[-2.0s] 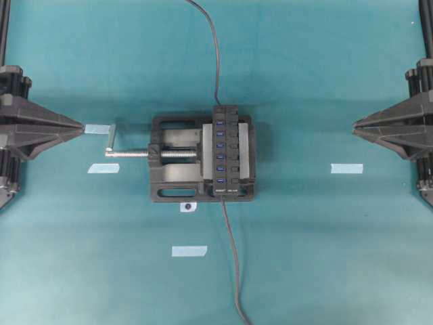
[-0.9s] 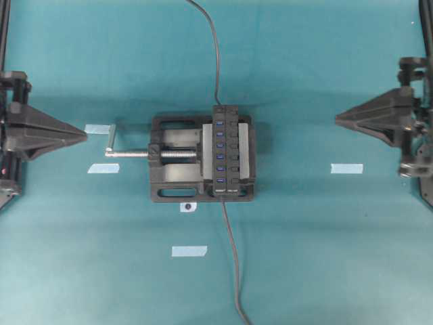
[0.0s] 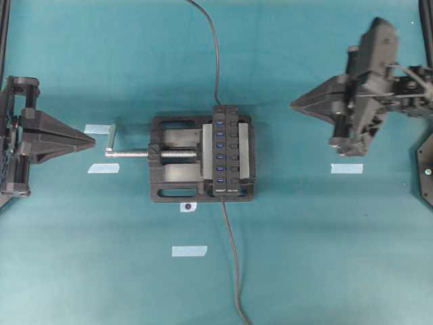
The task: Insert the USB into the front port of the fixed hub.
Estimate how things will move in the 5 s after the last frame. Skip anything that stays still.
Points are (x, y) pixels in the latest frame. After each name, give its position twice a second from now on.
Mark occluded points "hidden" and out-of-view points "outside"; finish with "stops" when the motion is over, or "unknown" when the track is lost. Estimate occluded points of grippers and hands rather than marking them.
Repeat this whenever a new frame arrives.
robot's right gripper: (308, 104) (282, 103) (263, 103) (246, 102) (241, 104) (242, 106) (235, 105) (229, 103) (227, 100) stops

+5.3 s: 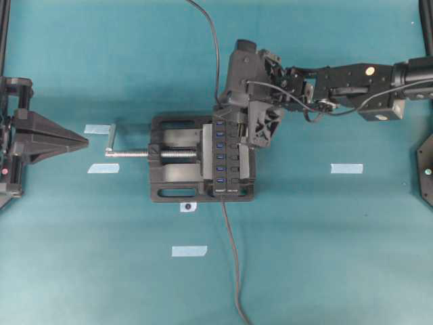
black USB cable plug: (219, 110) (219, 109) (219, 109) (219, 109) (219, 108) (221, 108) (221, 117) (221, 131) (221, 148) (222, 162) (221, 168)
robot's right gripper: (226, 104) (225, 105) (225, 106) (225, 107) (224, 106) (227, 104) (230, 113) (228, 128) (229, 143) (229, 158) (226, 166)

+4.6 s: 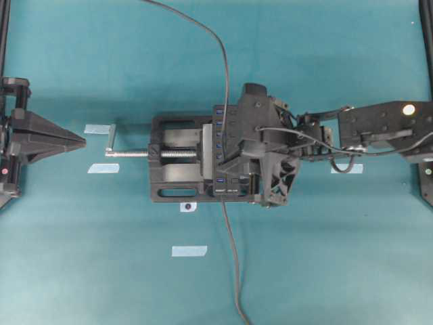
black USB cable plug: (222, 164) (221, 169) (220, 174) (220, 176) stops
robot's right gripper: (229, 161) (226, 167) (225, 172) (224, 173) (224, 173) (224, 172) (226, 172) (227, 172) (230, 173) (229, 173) (226, 174)

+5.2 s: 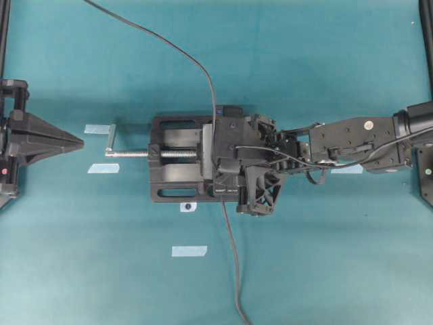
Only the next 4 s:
robot's right gripper: (227, 174) (228, 176) (229, 178) (229, 179) (229, 178) (230, 178) (229, 178) (228, 173) (245, 165)

